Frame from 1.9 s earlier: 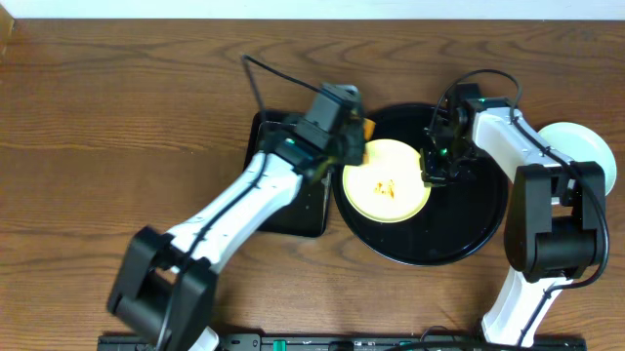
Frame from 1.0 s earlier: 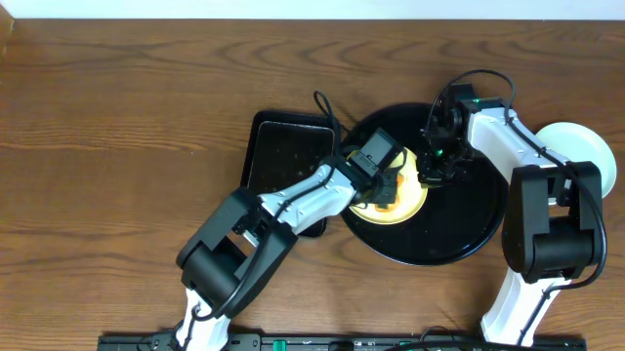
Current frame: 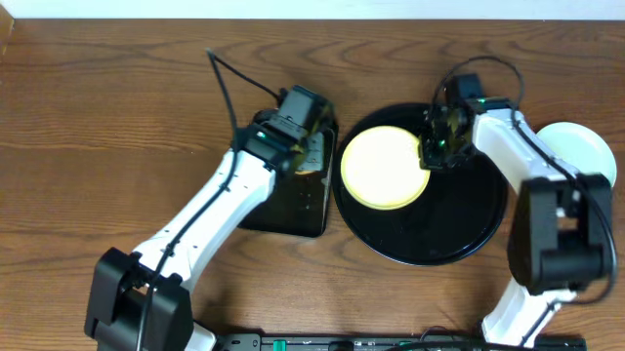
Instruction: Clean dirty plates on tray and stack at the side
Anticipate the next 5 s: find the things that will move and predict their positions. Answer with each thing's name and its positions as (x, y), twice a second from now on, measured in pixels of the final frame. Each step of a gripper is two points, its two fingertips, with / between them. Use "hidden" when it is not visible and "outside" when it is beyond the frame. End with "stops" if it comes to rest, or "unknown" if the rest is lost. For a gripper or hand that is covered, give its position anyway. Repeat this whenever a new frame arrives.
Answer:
yellow plate: (385, 168) (428, 131) (447, 119) (452, 114) (449, 115) (448, 118) (450, 125) (467, 129) (518, 132) (569, 143) (563, 153)
green and orange sponge: (308, 155) (288, 151) (281, 161) (274, 175) (281, 170) (289, 179) (282, 179) stops
robot's left gripper: (300, 148)/(302, 148) (280, 144)/(282, 144) (274, 157)/(276, 157) (266, 174)/(268, 173) (281, 162)/(282, 161) (288, 177)/(289, 177) (276, 172)/(290, 172) (251, 164)/(277, 164) (236, 180)/(266, 179) stops
robot's right gripper: (427, 164)/(427, 164) (479, 121)/(479, 121) (485, 102)/(485, 102) (487, 101)/(487, 101) (481, 102)/(481, 102) (476, 104)/(476, 104) (486, 119)/(486, 119) (513, 132)/(513, 132) (563, 145)/(563, 145) (612, 167)/(612, 167) (611, 161)/(617, 169)

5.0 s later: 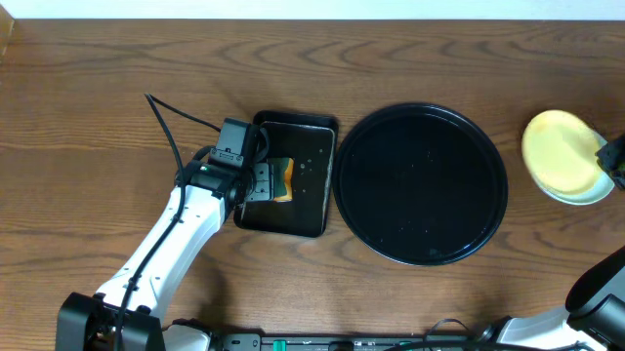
yellow plate: (563, 153) (570, 159) (574, 162) stops
robot's left gripper: (236, 180)/(266, 180) (218, 172)/(252, 170) (194, 212)/(233, 203) (185, 213)/(227, 204) (178, 222)/(221, 212) stops
robot's right gripper: (611, 161)/(617, 169) (561, 138)/(575, 149) (478, 148)/(523, 161) (475, 180)/(528, 186) (485, 215)/(544, 220) (482, 239)/(539, 245) (504, 192)/(570, 195) (497, 190)/(565, 190) (463, 201)/(518, 198) stops

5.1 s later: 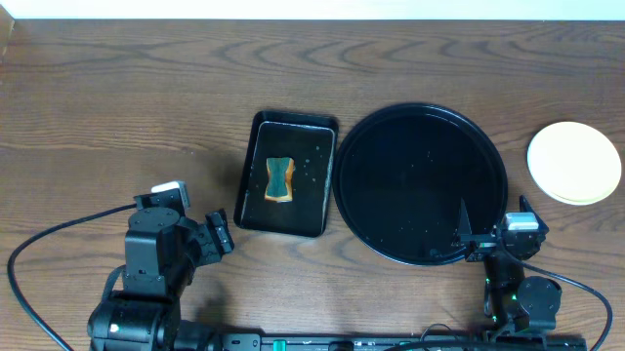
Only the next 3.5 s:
robot's left gripper: (179, 223)/(222, 213) (178, 226)/(222, 216) (178, 211)/(218, 202) (169, 197)/(210, 192) (171, 202)/(212, 196) stops

